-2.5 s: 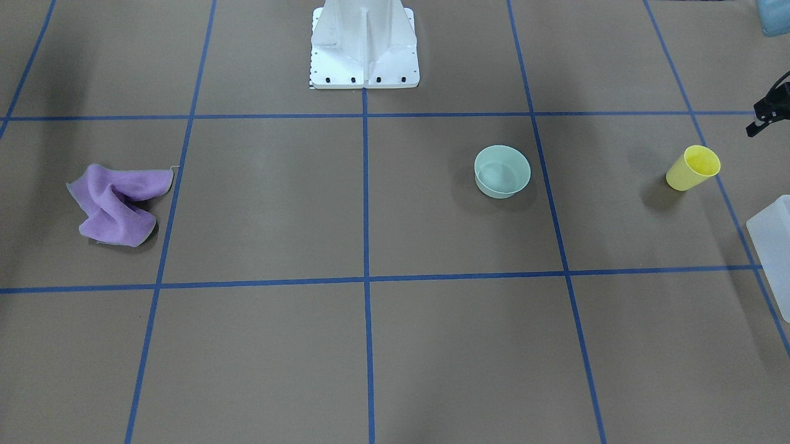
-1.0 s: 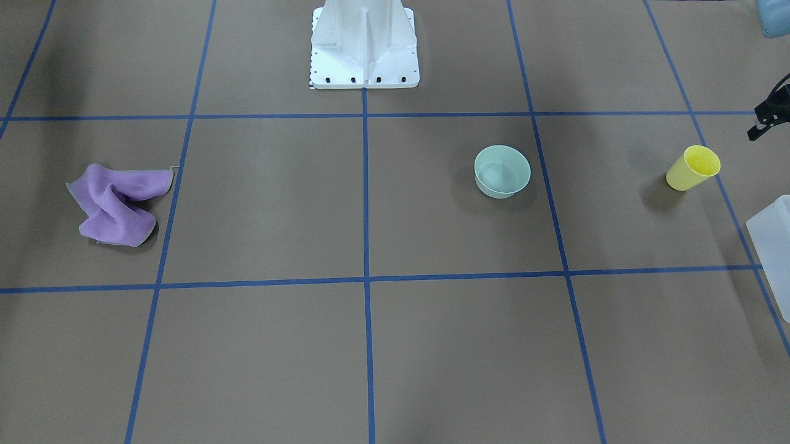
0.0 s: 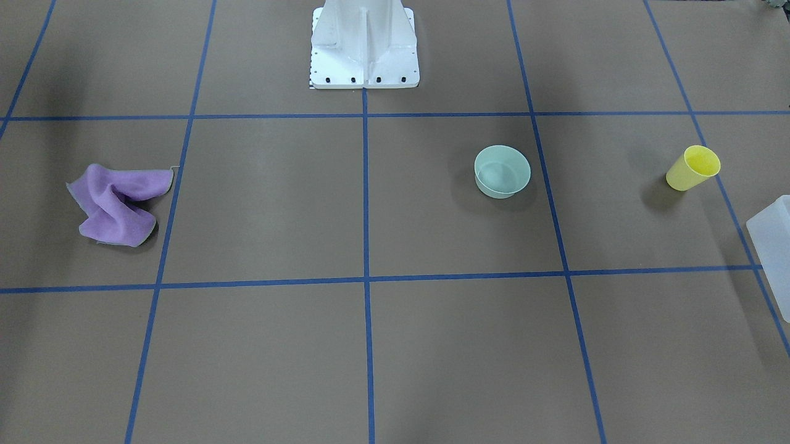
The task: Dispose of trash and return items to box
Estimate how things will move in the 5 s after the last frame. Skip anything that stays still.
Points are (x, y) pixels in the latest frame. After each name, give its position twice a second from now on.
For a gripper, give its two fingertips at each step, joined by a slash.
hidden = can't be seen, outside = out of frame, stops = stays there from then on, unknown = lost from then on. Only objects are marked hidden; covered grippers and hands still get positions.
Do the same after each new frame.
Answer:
purple cloth: (118, 203) (118, 203) (118, 203) (119, 204) (120, 204) (72, 207) (17, 210) hidden hidden hidden hidden
robot's left gripper: outside outside outside outside outside outside/(765, 142) (660, 161)/(620, 164) (595, 165)/(554, 171) (577, 170)/(536, 177) (550, 170)/(509, 177) (550, 163)/(512, 166)
robot's right gripper: outside outside (92, 187)/(46, 194) (132, 195)/(91, 201) (129, 187)/(110, 190) (86, 186)/(85, 186) outside outside outside outside outside

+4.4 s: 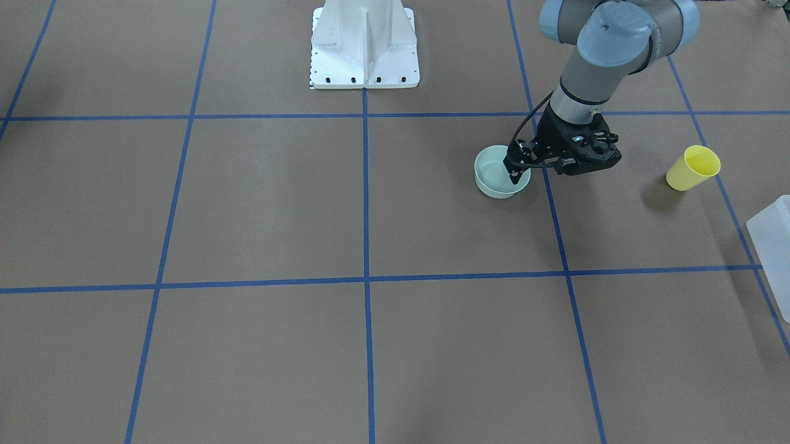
robot's left gripper: (557, 172)/(516, 180) (549, 164)/(511, 168) (535, 162)/(500, 164) (518, 156)/(503, 157) (514, 155)/(514, 155) (616, 164)/(616, 164) outside outside outside outside outside/(755, 186)
robot's right gripper: outside outside outside outside outside outside outside outside (2, 194)/outside (5, 193)/outside (9, 192)/outside

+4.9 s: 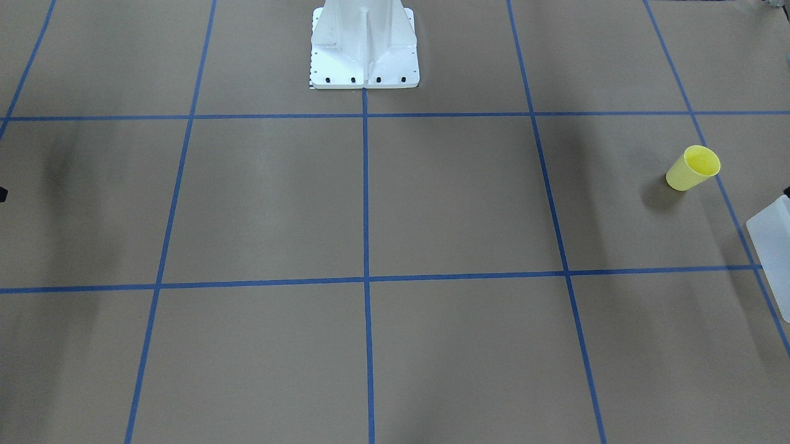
robot's left gripper: outside/(770, 191) (761, 166)/(724, 170) (748, 163)/(711, 166) (743, 165)/(708, 168) (736, 166)/(704, 169) (716, 170)/(708, 171) (702, 169)/(701, 169) (714, 165)/(713, 165) outside outside outside
robot's right gripper: (8, 192)/outside (14, 192)/outside (19, 193)/outside (22, 192)/outside stops

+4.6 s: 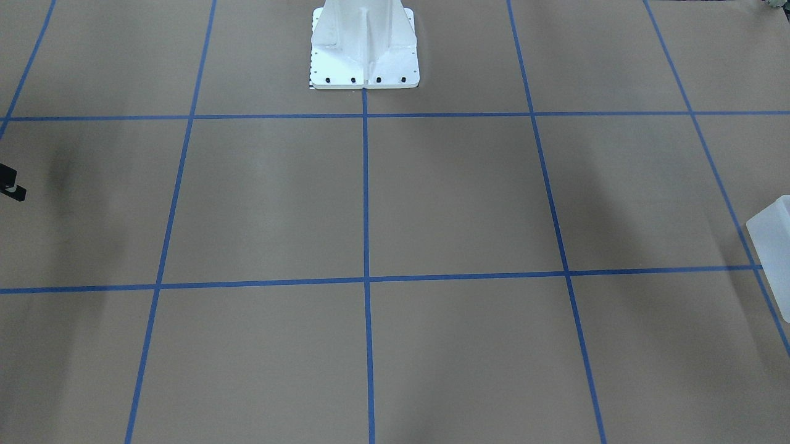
robot's left gripper: outside outside outside outside outside outside outside outside outside/(789, 180) outside/(749, 166) (777, 173)/(723, 164)
robot's right gripper: (26, 191)/outside (26, 191)/outside (26, 192)/outside (27, 193)/outside (30, 193)/outside (32, 193)/outside (45, 192)/outside (50, 188)/(4, 194) (38, 183)/outside (4, 187)/outside outside

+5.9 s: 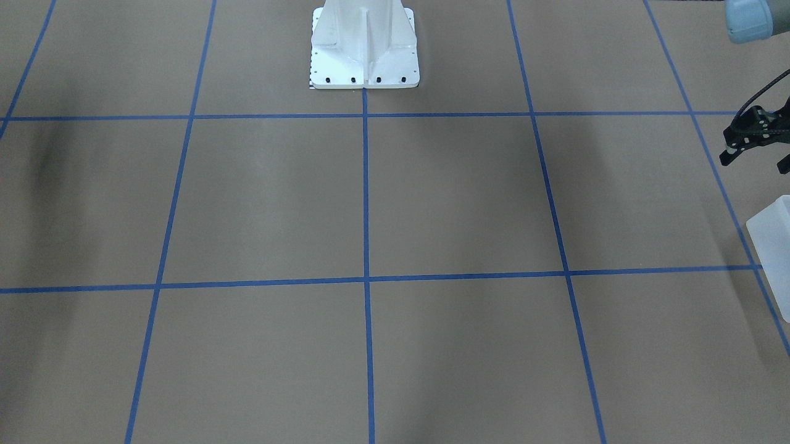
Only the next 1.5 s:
robot's left gripper: (777, 171)/(724, 163) (782, 172)/(730, 164) (787, 168)/(736, 160) outside/(740, 158)

